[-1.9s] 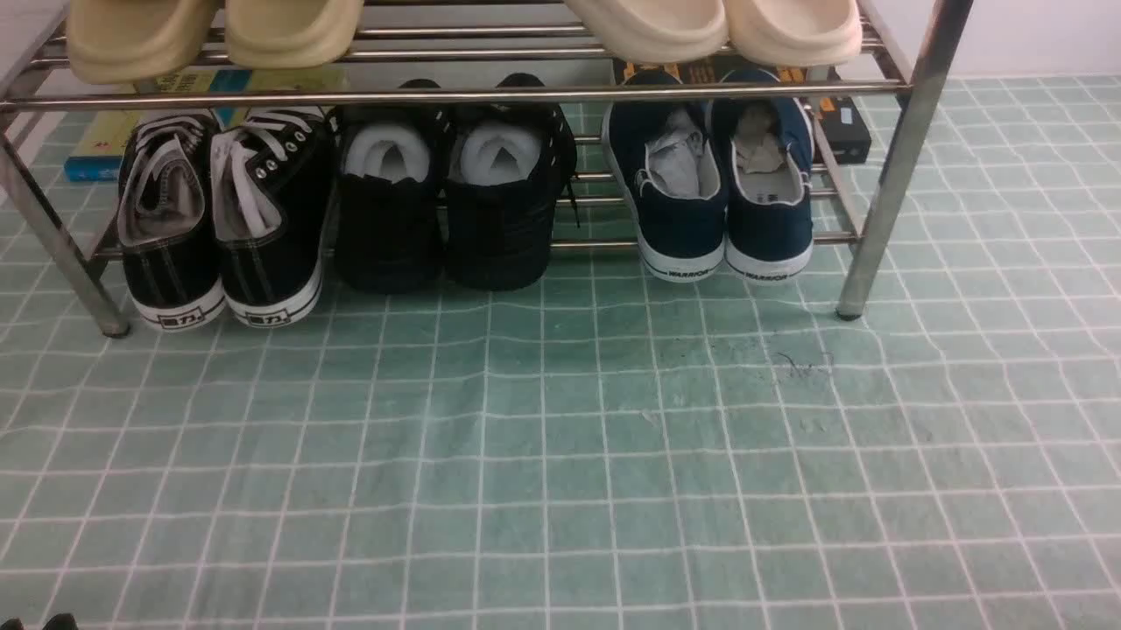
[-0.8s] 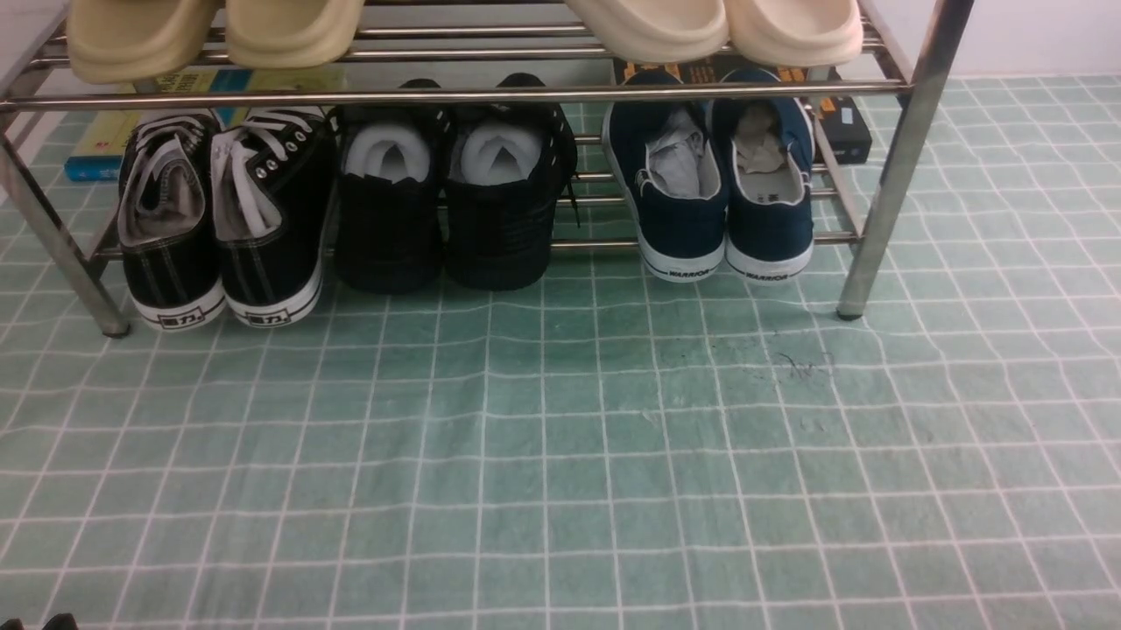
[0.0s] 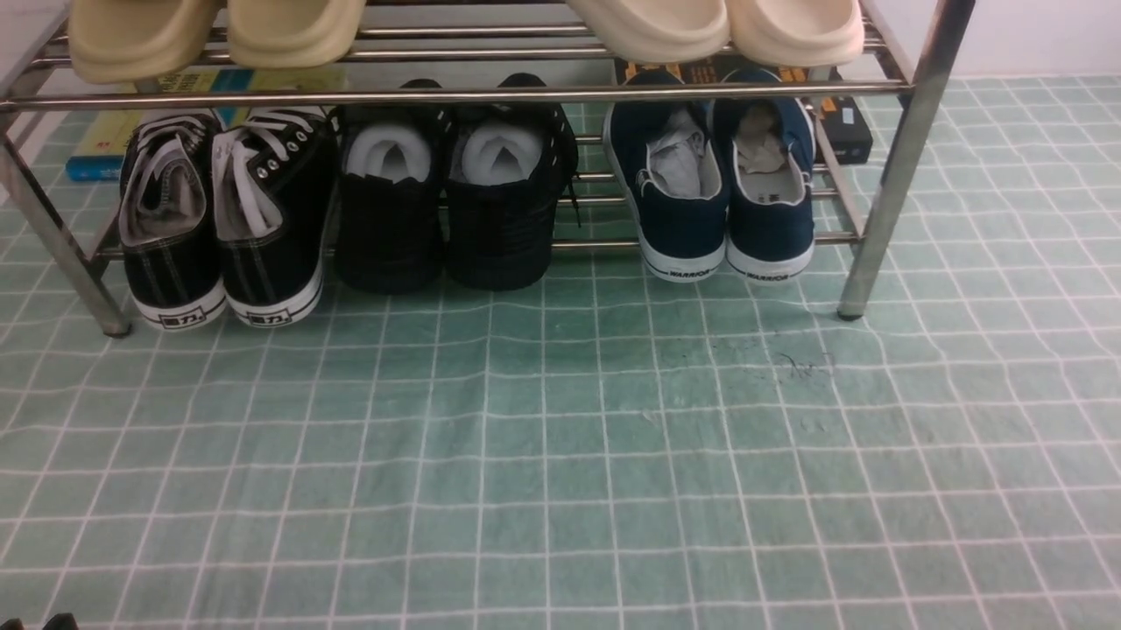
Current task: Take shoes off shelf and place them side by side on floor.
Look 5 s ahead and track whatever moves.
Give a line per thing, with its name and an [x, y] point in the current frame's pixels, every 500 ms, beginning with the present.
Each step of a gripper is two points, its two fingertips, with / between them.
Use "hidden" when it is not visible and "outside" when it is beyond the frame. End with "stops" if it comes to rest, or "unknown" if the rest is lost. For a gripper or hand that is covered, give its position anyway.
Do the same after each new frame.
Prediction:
navy slip-on shoe: [667, 178] [667, 178] [667, 178] [667, 178] [667, 178] [671, 184] [729, 203] [719, 265] [709, 328] [701, 369] [694, 401]
robot's right gripper: outside [1077, 573]/[1079, 573] [791, 378]/[793, 377] [643, 209]/[688, 191] [623, 206]/[671, 184] [651, 203]/[658, 200] [703, 177]/[712, 174] [731, 379]/[739, 373] [645, 436]/[654, 432] [661, 392]/[669, 388] [641, 429]/[651, 425]

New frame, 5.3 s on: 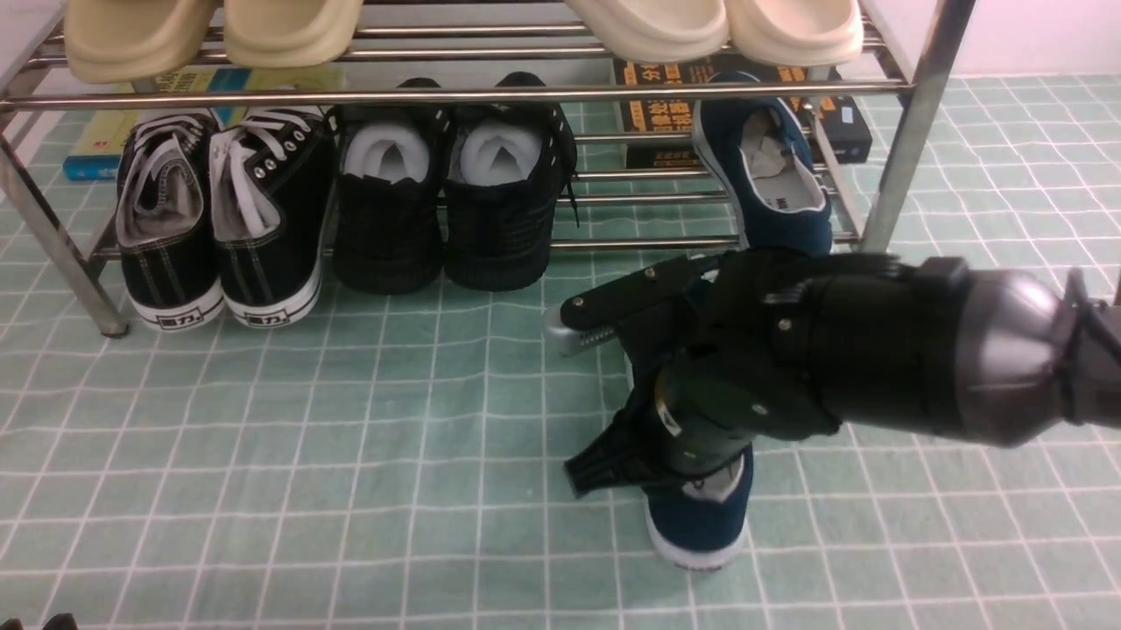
navy slip-on shoe: [767, 178] [767, 178] [767, 180] [767, 181] [796, 192] [885, 285] [934, 406] [888, 400] [848, 392] [838, 402] [829, 412]
robot's right gripper: [640, 465]/[668, 452] [696, 291]/[723, 276] [769, 190]/[791, 185] [722, 199]/[776, 187] [758, 202]/[763, 201] [872, 252]/[879, 250] [901, 419]/[907, 417] [856, 377]/[862, 376] [821, 403]/[826, 402] [784, 417]/[816, 416] [891, 345]/[901, 340]

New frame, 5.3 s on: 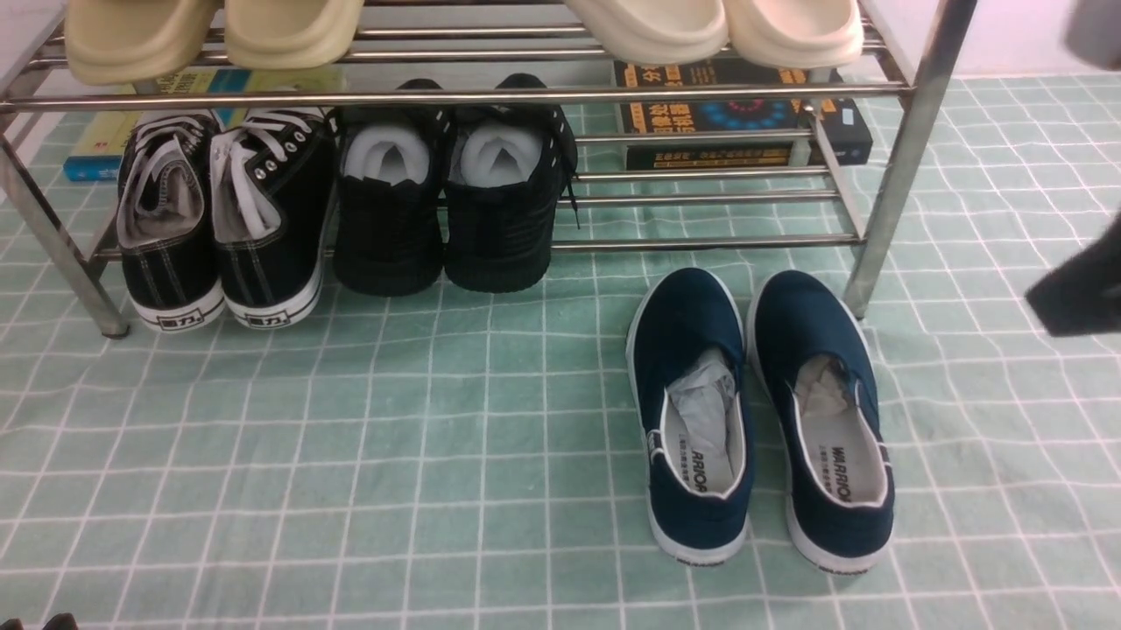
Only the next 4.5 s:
robot's right gripper: [1054, 313]/[1054, 313] outside [1062, 567]/[1063, 567] outside outside outside outside stops

